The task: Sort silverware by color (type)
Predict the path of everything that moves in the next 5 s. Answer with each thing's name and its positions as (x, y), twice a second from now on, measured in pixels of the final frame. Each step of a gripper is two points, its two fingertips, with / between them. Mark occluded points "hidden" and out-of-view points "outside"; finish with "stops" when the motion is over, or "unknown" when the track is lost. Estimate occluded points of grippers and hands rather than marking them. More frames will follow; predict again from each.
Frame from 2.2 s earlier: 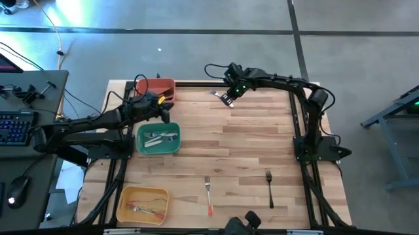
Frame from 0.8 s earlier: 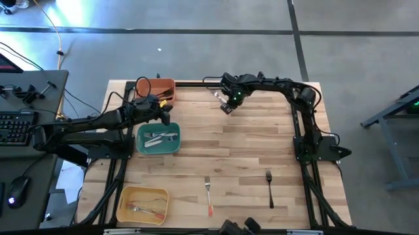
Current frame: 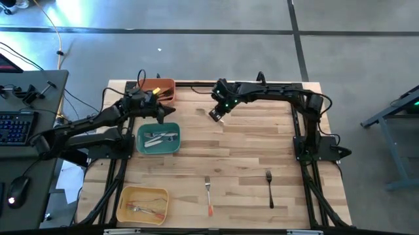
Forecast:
white-handled fork: (210, 115) (210, 116) (210, 116) (209, 117) (208, 117) (208, 117) (208, 116) (198, 103) (183, 87) (179, 92) (176, 93)
robot's left gripper: (175, 110)/(175, 110) (175, 101)/(175, 101) (177, 99)/(177, 99) (177, 98)/(177, 98) (177, 99)/(177, 99) (177, 100)/(177, 100) (177, 102)/(177, 102) (177, 99)/(177, 99) (177, 94)/(178, 94) (181, 96)/(181, 98) (184, 102)/(183, 105)
robot's right gripper: (216, 114)/(216, 114) (214, 112)/(215, 111) (219, 115)/(222, 112) (215, 120)/(219, 116) (207, 117)/(213, 113) (207, 118)/(212, 114) (210, 120)/(210, 119) (194, 105)/(194, 104) (184, 87)/(184, 87) (177, 92)/(177, 92) (174, 93)/(174, 93)

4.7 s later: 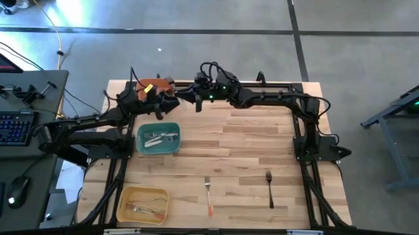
white-handled fork: (177, 93) (176, 94) (175, 95) (175, 98) (174, 99) (174, 98) (175, 97) (175, 97) (175, 97) (179, 84) (179, 84)
robot's left gripper: (182, 98)/(182, 101) (184, 103)/(183, 106) (184, 104)/(183, 108) (184, 107)/(182, 111) (184, 108)/(182, 111) (184, 107)/(182, 111) (182, 105)/(180, 108) (183, 105)/(181, 108) (183, 106)/(181, 109) (180, 102)/(178, 105) (182, 96)/(180, 99)
robot's right gripper: (175, 94)/(175, 94) (174, 94)/(174, 93) (173, 94)/(173, 94) (173, 97)/(173, 97) (172, 99)/(172, 99) (173, 98)/(173, 98) (173, 98)/(173, 98) (173, 100)/(173, 100) (174, 96)/(174, 96) (177, 84)/(177, 84) (178, 84)/(178, 84)

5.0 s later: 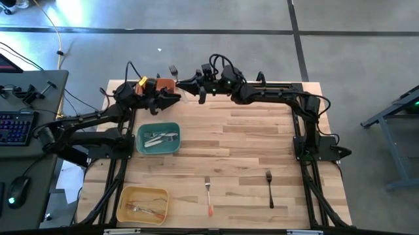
white-handled fork: (179, 84) (179, 83) (178, 85) (176, 87) (171, 119) (160, 147) (153, 160) (150, 162) (153, 147) (156, 142) (159, 146)
robot's left gripper: (182, 96)/(180, 99) (188, 92)/(187, 95) (188, 92)/(188, 92) (183, 97)/(183, 98) (174, 126)/(174, 127) (157, 156)/(157, 156) (146, 169)/(146, 170) (140, 178)/(140, 179) (144, 160)/(145, 161) (152, 153)/(152, 153) (157, 150)/(158, 151)
robot's right gripper: (178, 84)/(178, 84) (178, 83)/(178, 83) (179, 83)/(179, 81) (182, 82)/(182, 80) (189, 68)/(189, 68) (191, 68)/(191, 68) (189, 73)/(189, 73) (189, 75)/(189, 75) (189, 75)/(189, 75) (188, 76)/(188, 76) (185, 81)/(185, 81)

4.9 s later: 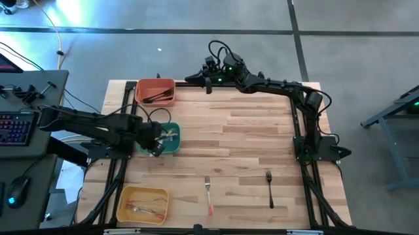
robot's left gripper: (157, 150)/(158, 151) (158, 149)/(159, 151) (176, 140)/(176, 140) (181, 138)/(181, 138) (178, 132)/(178, 132) (174, 124)/(174, 124) (163, 127)/(163, 127) stops
robot's right gripper: (186, 80)/(186, 80) (186, 91)/(186, 91) (190, 111)/(190, 111) (187, 123)/(187, 123) (185, 132)/(185, 132) (190, 144)/(190, 144) (191, 144)/(191, 144) (201, 146)/(201, 146) (207, 174)/(211, 171) (213, 184)/(218, 181) (207, 189)/(212, 187)

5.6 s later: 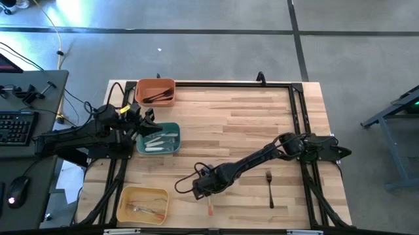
orange-handled fork: (209, 196) (201, 190) (194, 187) (194, 187) (194, 187) (195, 187) (198, 187) (197, 186) (189, 174) (177, 157) (160, 148)
robot's left gripper: (163, 129)/(163, 129) (163, 130)/(163, 130) (163, 133)/(162, 134) (162, 135)/(162, 136) (163, 136)/(162, 136) (163, 136)/(162, 137) (163, 137)/(162, 138) (162, 139)/(162, 140) (163, 140)/(162, 141) (162, 145)/(160, 147) (164, 147)/(159, 152)
robot's right gripper: (207, 192)/(211, 190) (195, 182)/(196, 182) (190, 172)/(191, 171) (191, 181)/(196, 179) (194, 182)/(198, 180) (194, 182)/(198, 181) (199, 184)/(201, 183) (198, 183)/(198, 183) (189, 176)/(189, 176) (179, 154)/(179, 154) (164, 144)/(164, 144)

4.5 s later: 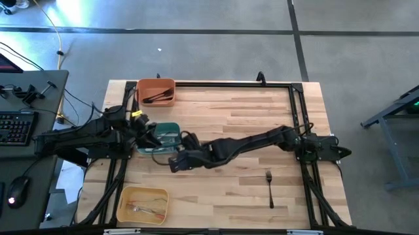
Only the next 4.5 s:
orange-handled fork: (177, 157) (160, 148) (159, 146) (158, 145) (158, 145) (159, 143) (155, 146) (145, 159) (135, 175) (125, 193)
robot's left gripper: (162, 145)/(160, 147) (164, 147)/(159, 152) (165, 146)/(159, 151) (164, 148)/(159, 152) (167, 148)/(165, 150) (167, 149)/(167, 149) (168, 150)/(168, 150) (149, 165)/(149, 165) (141, 178)/(141, 178) (138, 197)/(138, 197)
robot's right gripper: (179, 154)/(179, 154) (164, 144)/(164, 144) (162, 141)/(162, 141) (162, 139)/(162, 139) (162, 139)/(162, 139) (161, 139)/(163, 138) (167, 135)/(168, 133) (188, 132)/(188, 132) (190, 137)/(190, 137) (195, 129)/(195, 129)

